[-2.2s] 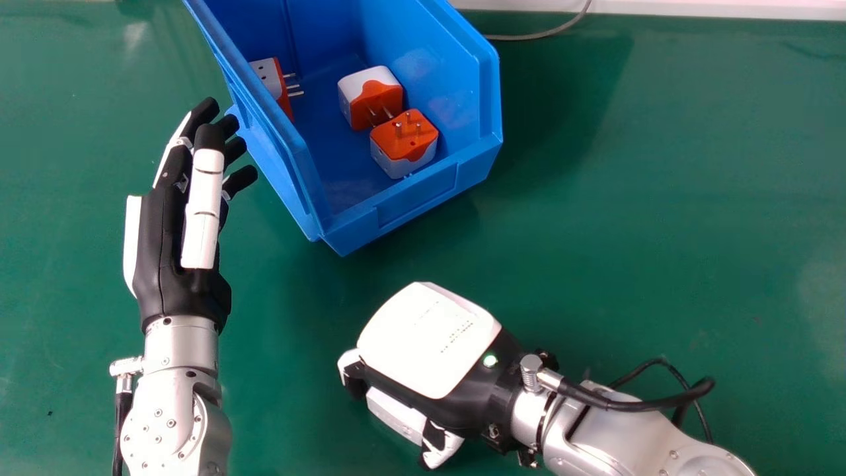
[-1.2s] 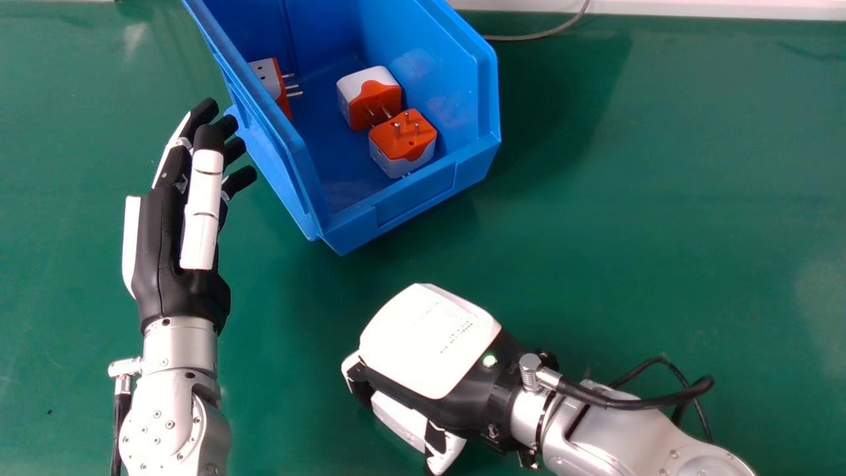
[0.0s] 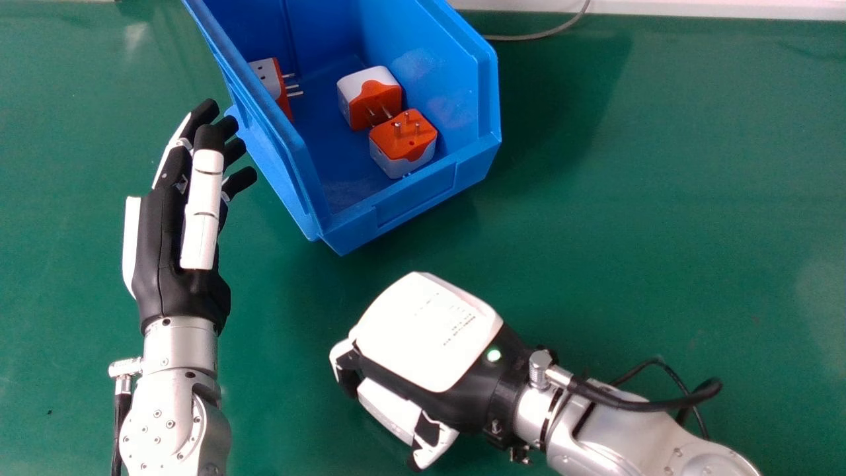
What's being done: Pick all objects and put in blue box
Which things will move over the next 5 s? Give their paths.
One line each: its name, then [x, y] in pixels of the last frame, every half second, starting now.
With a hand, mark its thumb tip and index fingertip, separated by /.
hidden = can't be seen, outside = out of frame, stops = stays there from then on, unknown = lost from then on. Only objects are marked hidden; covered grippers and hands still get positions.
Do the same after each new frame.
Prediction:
white and orange plug adapter: [398, 398] [398, 373] [406, 341] [415, 311] [425, 284] [434, 258] [438, 229] [433, 207] [432, 202] [427, 195] [414, 166]
right robot hand: [414, 464]/[349, 390] [410, 440]/[350, 362] [411, 408]/[358, 327] [413, 378]/[366, 294] [419, 352]/[375, 265] [425, 326]/[384, 236] [421, 297]/[387, 202] [410, 274]/[383, 174] [407, 267]/[383, 168] [405, 260]/[378, 163] [398, 229]/[366, 139]

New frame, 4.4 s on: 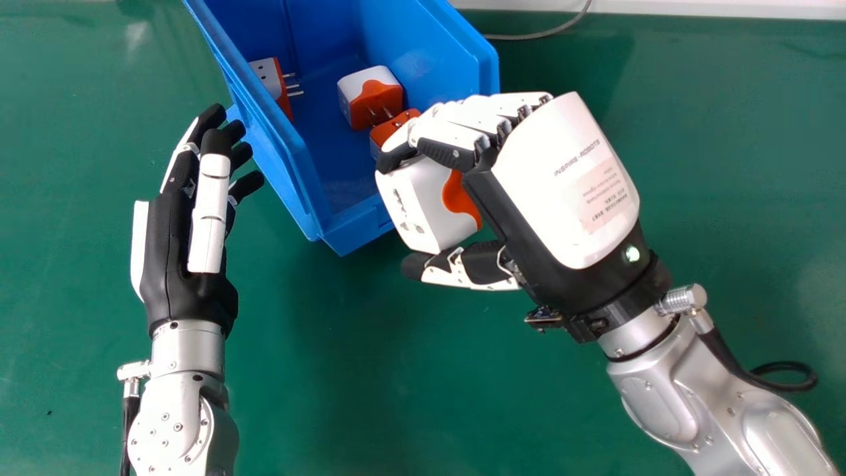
white and orange plug adapter: [430, 201] [416, 172] [403, 143] [390, 114] [391, 112] [393, 110] [402, 102] hidden hidden [384, 92] [385, 89]
left robot hand: [215, 132]/[219, 108] [219, 134]/[221, 110] [223, 137]/[223, 112] [226, 139]/[225, 114] [227, 141]/[225, 117] [227, 144]/[226, 120] stops
right robot hand: [406, 266]/[381, 168] [400, 235]/[369, 144] [393, 204]/[357, 119] [387, 173]/[345, 95] [398, 169]/[345, 100] [408, 164]/[345, 106] [423, 150]/[357, 97] [438, 138]/[370, 91] [438, 138]/[356, 74] [438, 137]/[342, 57] [444, 119]/[349, 12]

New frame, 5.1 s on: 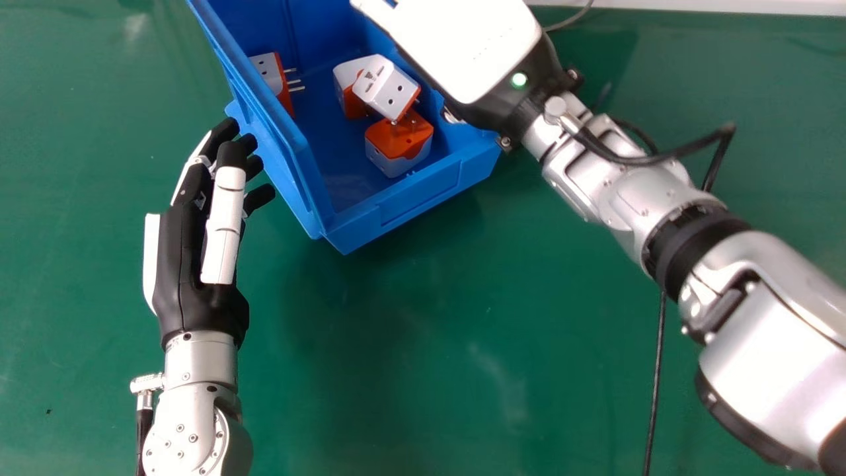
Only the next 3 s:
left robot hand: [233, 145]/[233, 123] [233, 142]/[233, 120] [234, 140]/[234, 118] [235, 139]/[235, 117] [229, 140]/[229, 116] [220, 141]/[222, 116] [212, 143]/[214, 116]
right robot hand: [446, 115]/[352, 1] [443, 160]/[420, 0] [479, 178]/[559, 0] [499, 224]/[620, 18] [528, 229]/[633, 46] [560, 221]/[640, 76] [592, 213]/[646, 105]

